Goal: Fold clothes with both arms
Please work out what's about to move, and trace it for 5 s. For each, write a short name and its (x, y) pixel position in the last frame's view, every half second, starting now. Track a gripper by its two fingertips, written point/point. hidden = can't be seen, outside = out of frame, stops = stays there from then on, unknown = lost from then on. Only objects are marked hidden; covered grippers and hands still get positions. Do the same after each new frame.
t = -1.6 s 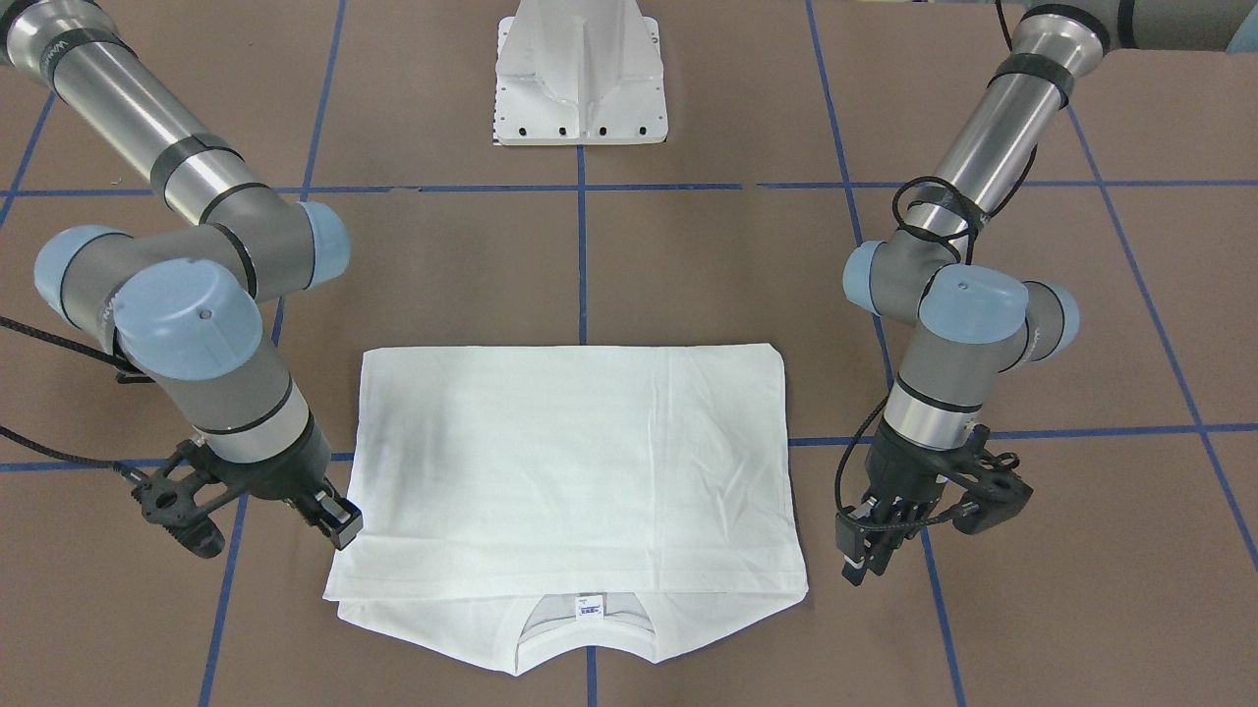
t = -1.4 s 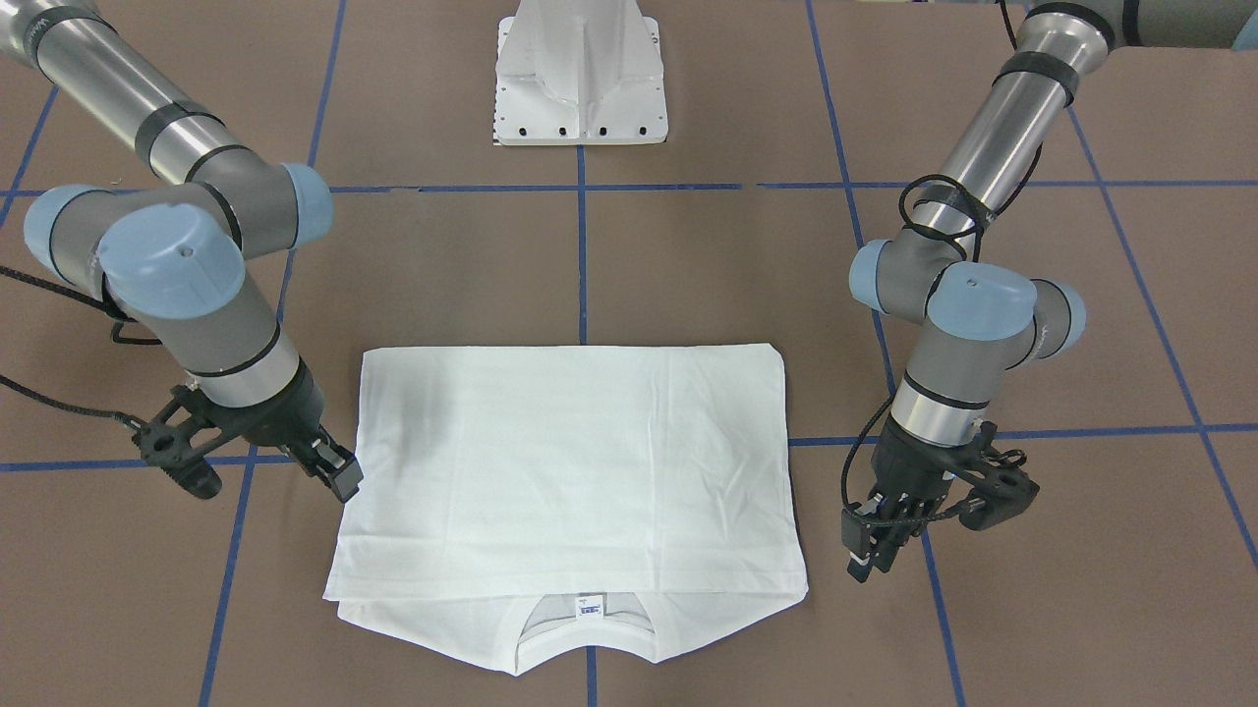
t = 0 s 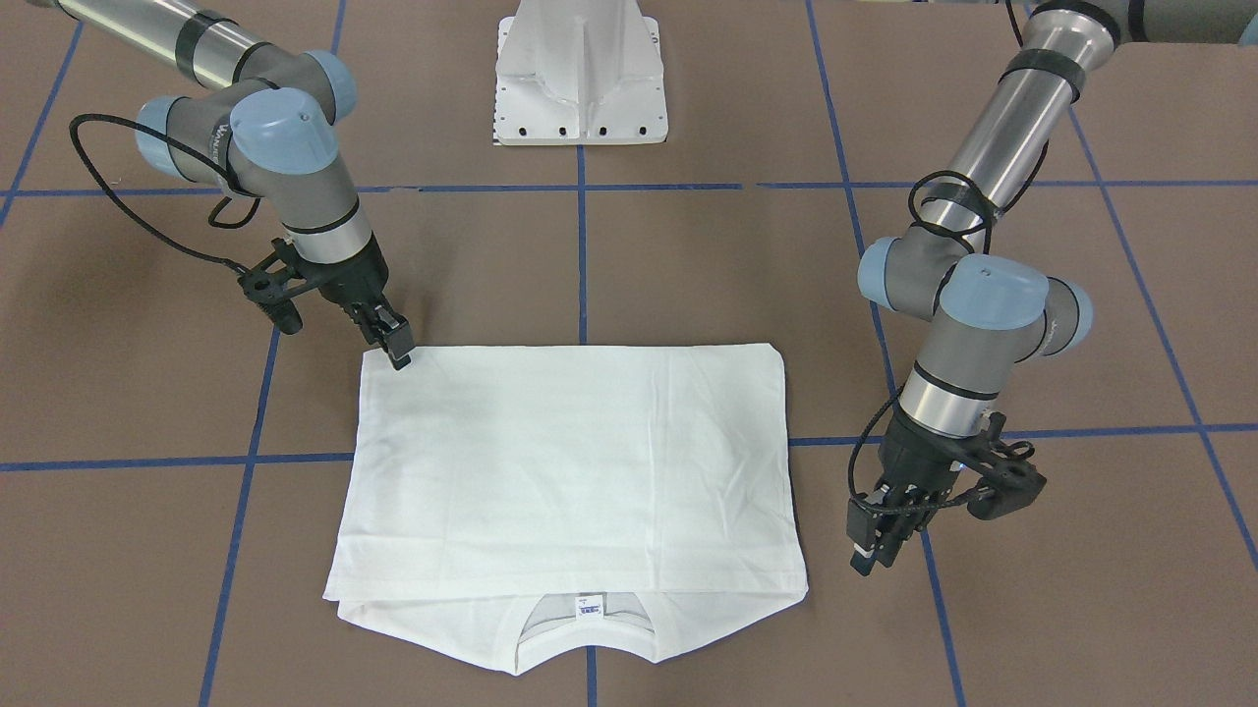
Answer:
white t-shirt: (570, 495) (570, 495) (570, 495) (562, 478) (539, 423) (513, 357) (486, 292) (485, 291) (485, 291) (490, 295) (527, 331)
robot's left gripper: (881, 563)/(860, 571) (881, 563)/(860, 571) (881, 563)/(859, 571) (880, 563)/(859, 570) (860, 506)/(839, 511) (806, 362)/(789, 363) (740, 289)/(720, 292) (702, 265)/(678, 272) (696, 266)/(673, 274) (698, 279)/(681, 285) (726, 348)/(725, 348)
robot's right gripper: (403, 366)/(377, 342) (395, 371)/(371, 347) (384, 363)/(380, 359) (385, 336)/(385, 336) (408, 202)/(407, 201) (423, 93)/(422, 93) (424, 92)/(396, 70) (424, 159)/(382, 120) (424, 190)/(383, 151) stops

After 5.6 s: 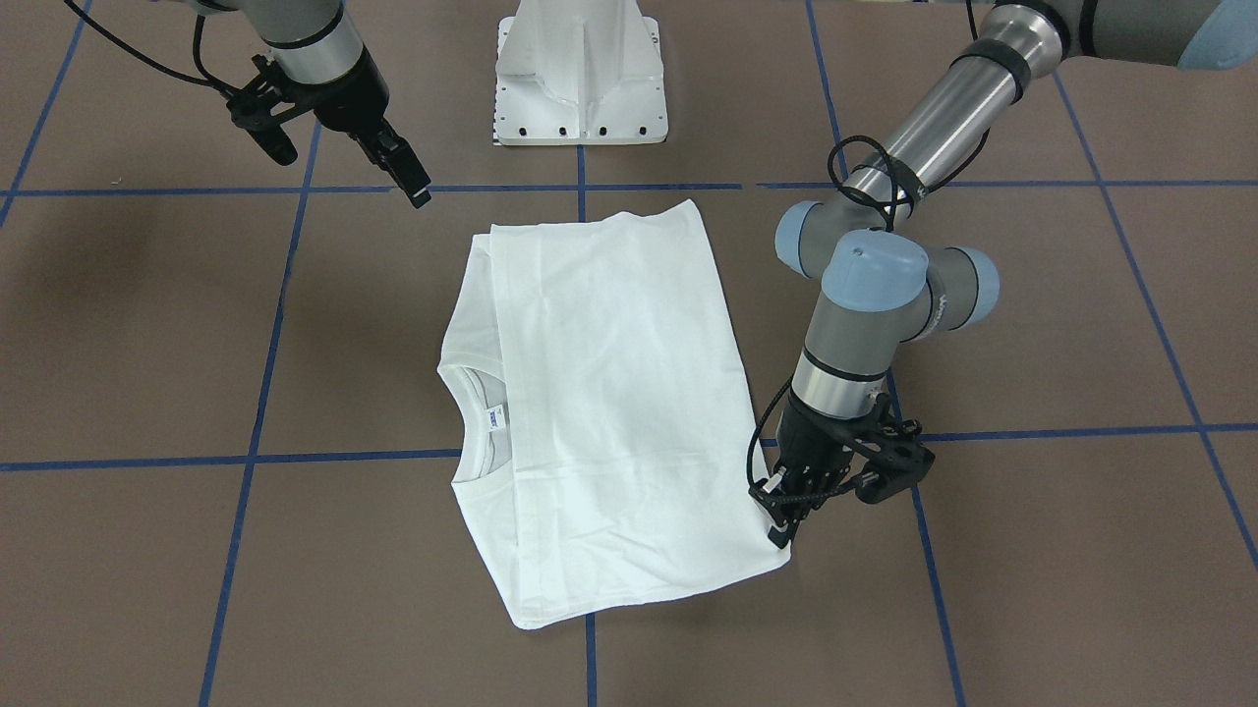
robot's left gripper: (780, 540)/(779, 540) (789, 568)/(767, 580) (791, 543)/(764, 554) (794, 534)/(767, 545) (795, 533)/(768, 544) (795, 533)/(768, 544) (795, 533)/(768, 544) (777, 450)/(751, 458) (738, 288)/(717, 293) (716, 244)/(696, 251) (712, 226)/(691, 234)
robot's right gripper: (423, 203)/(383, 163) (468, 223)/(426, 186) (510, 222)/(466, 190) (517, 245)/(477, 212) (527, 263)/(489, 232) (522, 265)/(489, 238) (512, 256)/(504, 249) (507, 237)/(505, 235) (505, 218)/(503, 217) stops

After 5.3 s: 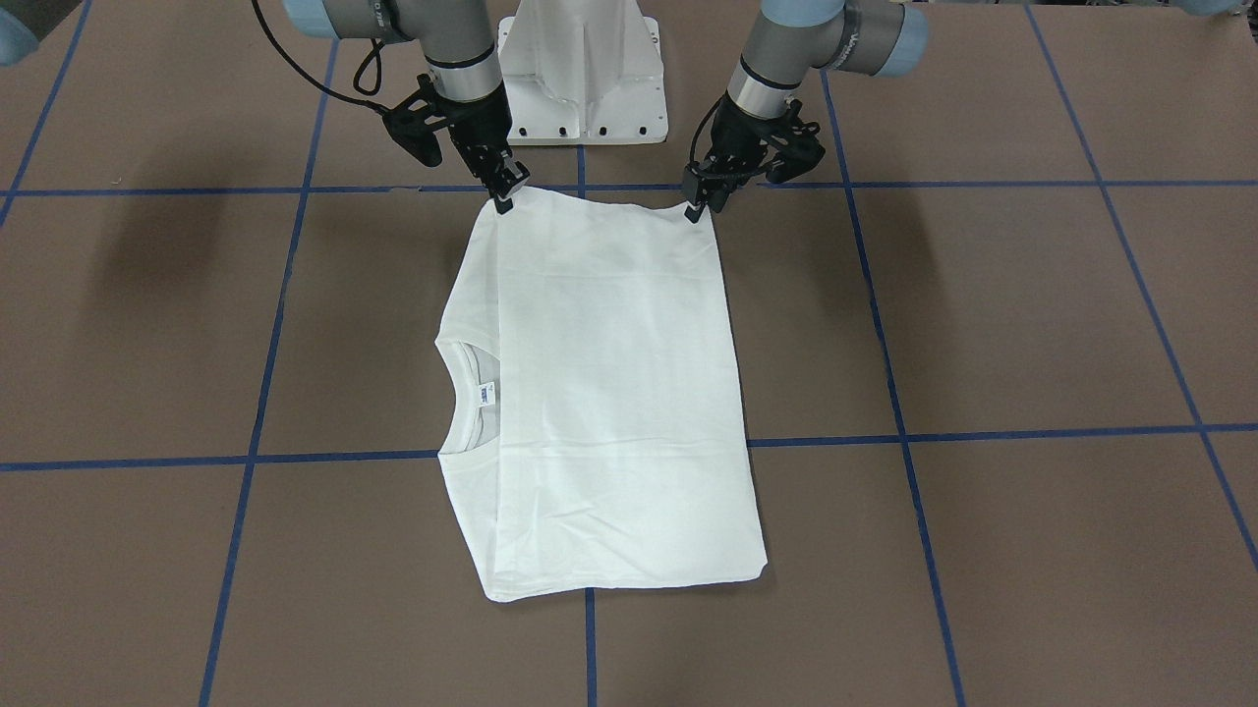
white t-shirt: (603, 399) (603, 399) (603, 399) (601, 385) (594, 354) (587, 323) (589, 341) (594, 378) (597, 402) (600, 422) (600, 424)
robot's left gripper: (711, 213)/(689, 223) (706, 201)/(685, 210) (697, 205)/(693, 207) (686, 189)/(686, 189) (665, 122)/(664, 122) (664, 113)/(663, 113) (672, 162)/(671, 162) (695, 256)/(695, 256) (733, 356)/(732, 356) (763, 457)/(762, 457) (856, 499)/(812, 509)
robot's right gripper: (505, 212)/(503, 210) (505, 211)/(503, 210) (506, 211)/(504, 210) (500, 203)/(498, 201) (490, 163)/(488, 162) (476, 154)/(474, 153) (473, 226)/(471, 225) (490, 336)/(488, 334) (535, 429)/(533, 427) (525, 499)/(517, 492) (406, 588)/(357, 555)

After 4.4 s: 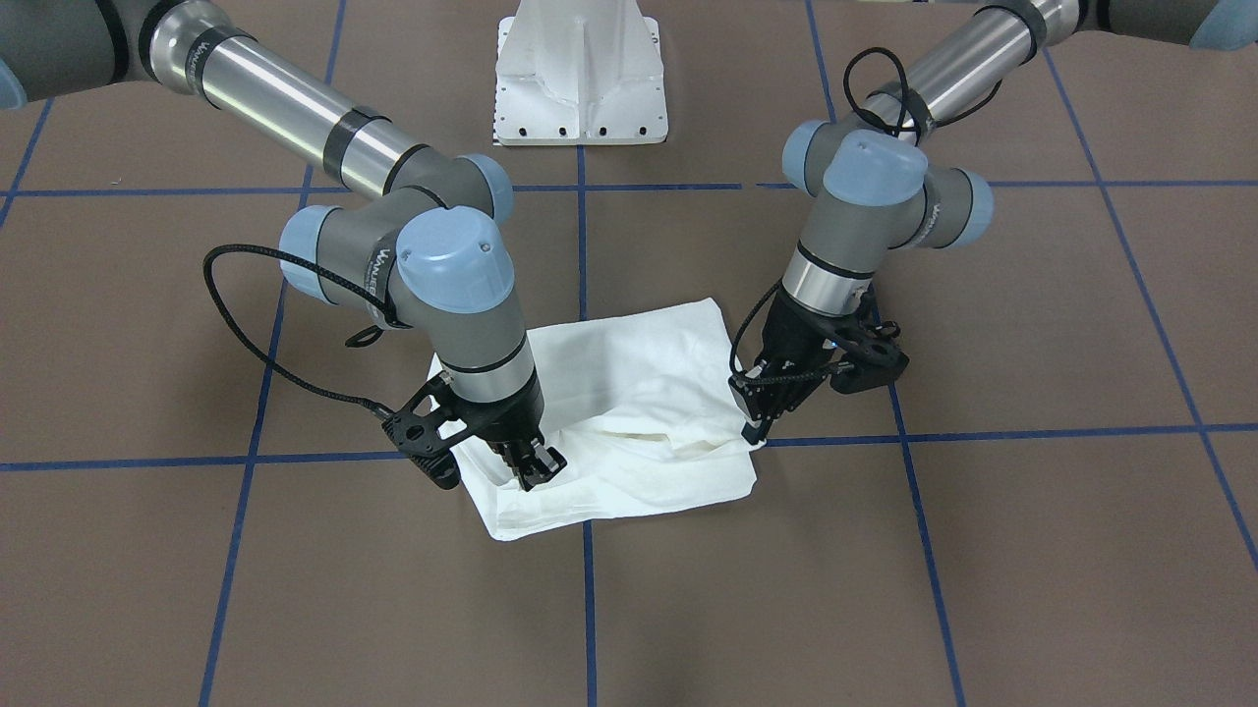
robot's left gripper: (754, 444)/(753, 444) (847, 497)/(806, 507) (959, 509)/(904, 511) (1214, 499)/(1126, 482) outside/(1246, 423) outside outside outside outside stops
robot's right gripper: (529, 488)/(524, 484) (426, 580)/(385, 550) (241, 613)/(172, 578) outside outside outside outside outside outside outside outside

